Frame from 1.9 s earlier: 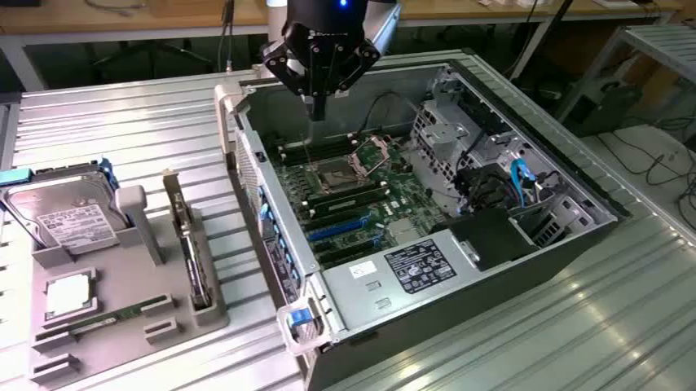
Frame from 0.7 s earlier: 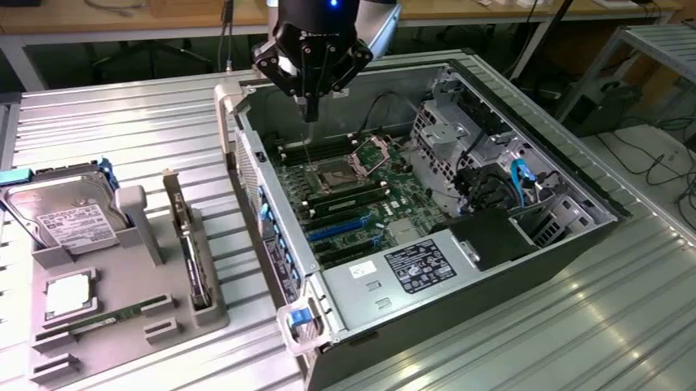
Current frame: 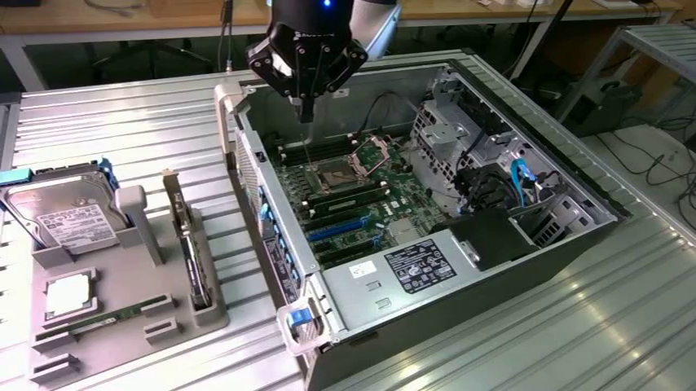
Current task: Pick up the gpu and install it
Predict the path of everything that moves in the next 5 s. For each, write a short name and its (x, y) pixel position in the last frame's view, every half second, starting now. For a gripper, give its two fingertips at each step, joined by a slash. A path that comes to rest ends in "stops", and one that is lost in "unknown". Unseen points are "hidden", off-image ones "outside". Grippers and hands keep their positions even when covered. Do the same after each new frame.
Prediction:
gripper: (305, 119)/(305, 119) (303, 119)/(302, 119) (300, 120)/(299, 120) (296, 120)/(295, 120) (291, 121)/(290, 121) (287, 122)/(286, 122) (282, 123)/(281, 123) (276, 124)/(275, 124) (269, 126)/(268, 126) (263, 128)/(262, 128) (255, 131)/(254, 131)

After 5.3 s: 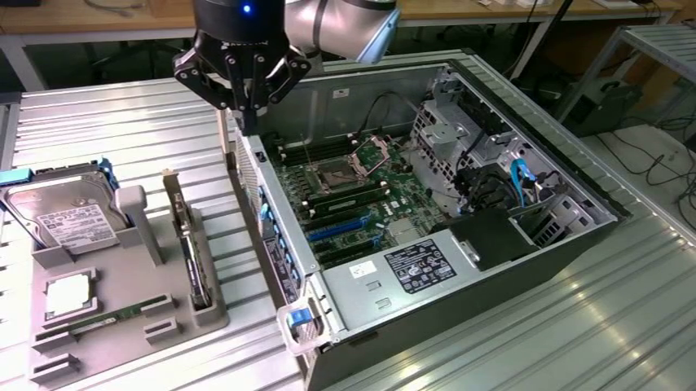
gripper: (251, 132)/(251, 132) (245, 134)/(244, 134) (237, 138)/(237, 138) (232, 141)/(231, 141) (225, 144)/(225, 144) (218, 148)/(218, 148) (211, 155)/(210, 155) (199, 160)/(198, 160) (183, 164)/(182, 164) (168, 168)/(167, 168) (151, 173)/(151, 173)

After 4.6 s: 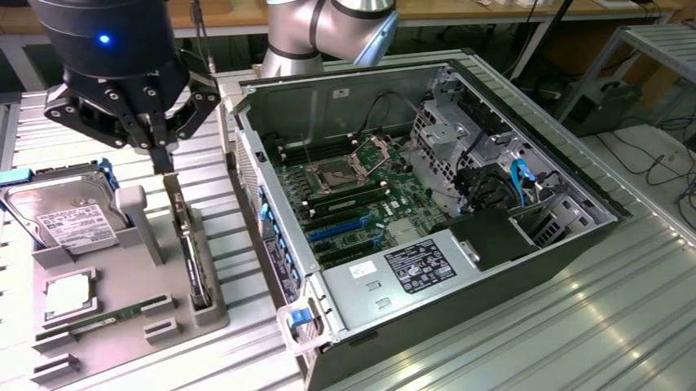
gripper: (165, 169)/(165, 169) (148, 174)/(147, 174) (146, 174)/(146, 174) (146, 174)/(146, 174) (146, 174)/(146, 174) (160, 172)/(132, 176) (174, 171)/(118, 184) (181, 177)/(129, 191) (184, 183)/(133, 197) (186, 190)/(136, 204) (188, 196)/(139, 210)

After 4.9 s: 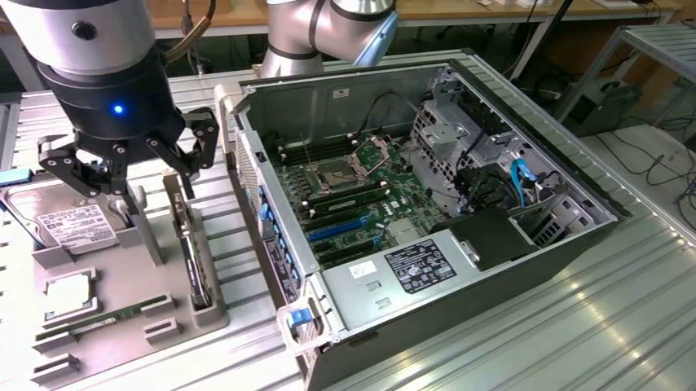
gripper: (188, 195)/(138, 209) (189, 200)/(141, 214) (192, 209)/(144, 223) (194, 215)/(146, 229) (195, 219)/(149, 233) (199, 223)/(153, 237) (201, 228)/(156, 241) (203, 234)/(158, 244) (204, 238)/(160, 248) (205, 243)/(162, 253) (206, 247)/(164, 257)

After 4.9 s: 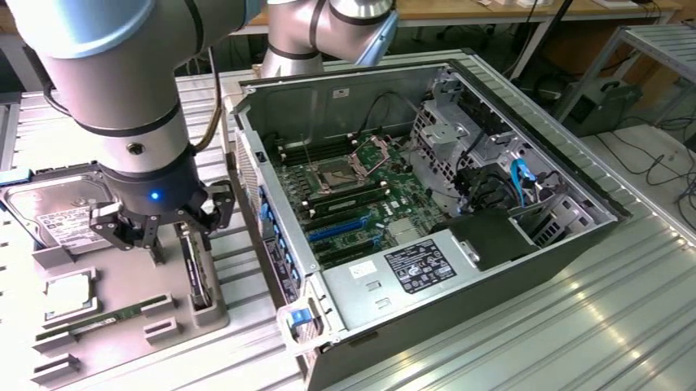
gripper: (206, 246)/(164, 256) (207, 250)/(166, 260) (208, 253)/(167, 264) (209, 256)/(169, 267) (209, 257)/(169, 268) (209, 257)/(169, 268) (205, 259)/(177, 267) (206, 260)/(177, 268) (206, 261)/(178, 269) (201, 263)/(185, 268) (201, 264)/(187, 267)

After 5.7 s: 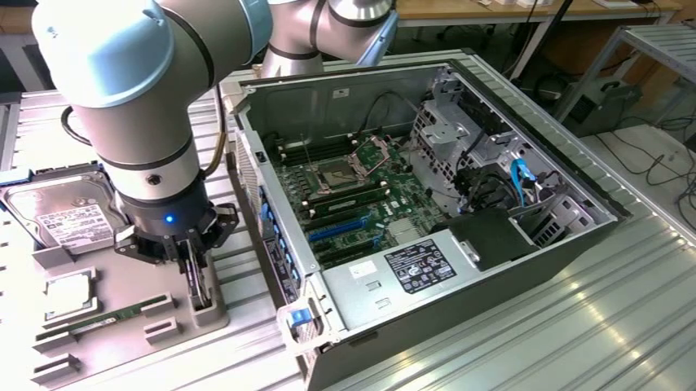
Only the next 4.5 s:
graphics card with metal bracket: (190, 249) (189, 247) (187, 244) (184, 241) (182, 238) (179, 234) (177, 229) (174, 224) (171, 217) (168, 210)
gripper: (201, 264)/(187, 267) (200, 262)/(186, 266) (199, 257)/(184, 261) (197, 251)/(182, 255) (195, 247)/(180, 251) (194, 242)/(178, 246) (192, 236)/(176, 240) (190, 230)/(174, 234) (188, 224)/(171, 228) (186, 217)/(169, 221)

